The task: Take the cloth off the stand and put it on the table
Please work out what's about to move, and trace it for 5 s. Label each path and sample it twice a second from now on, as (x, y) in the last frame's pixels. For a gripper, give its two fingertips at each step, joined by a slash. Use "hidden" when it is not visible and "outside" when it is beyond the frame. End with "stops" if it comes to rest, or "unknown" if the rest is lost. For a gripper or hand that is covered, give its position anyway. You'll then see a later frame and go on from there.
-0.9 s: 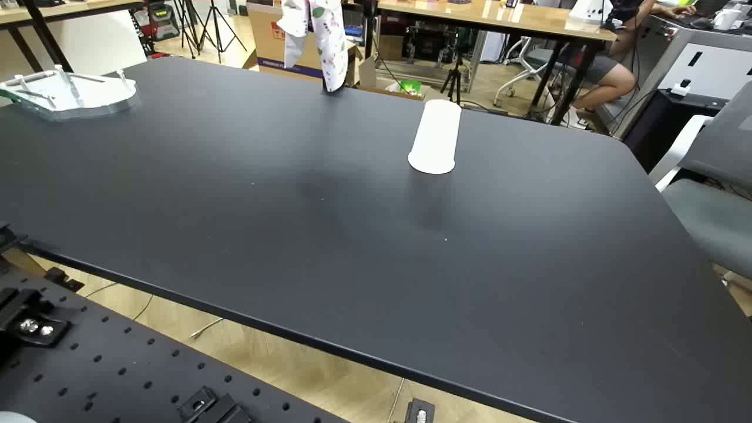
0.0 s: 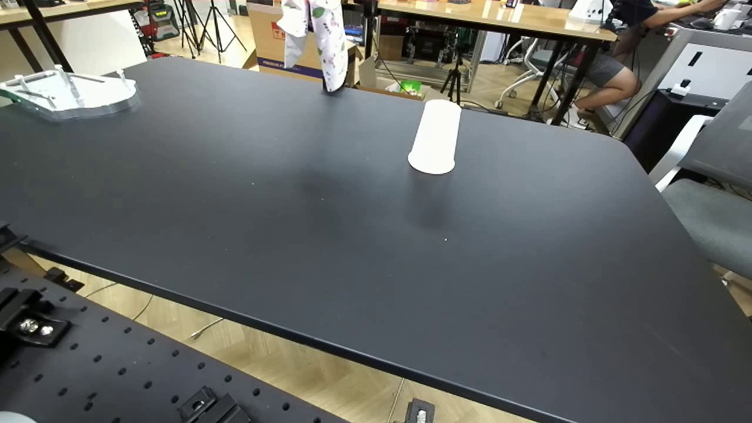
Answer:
white floral patterned cloth: (317, 34) (317, 34) (317, 34) (317, 34) (317, 34) (317, 31) (285, 24) (257, 49) (238, 122) (251, 117) (274, 147)
black robot gripper: outside outside outside outside outside outside outside (221, 6)/(231, 9) (219, 59)/(230, 61) (234, 62)/(245, 64) (220, 81)/(254, 83)

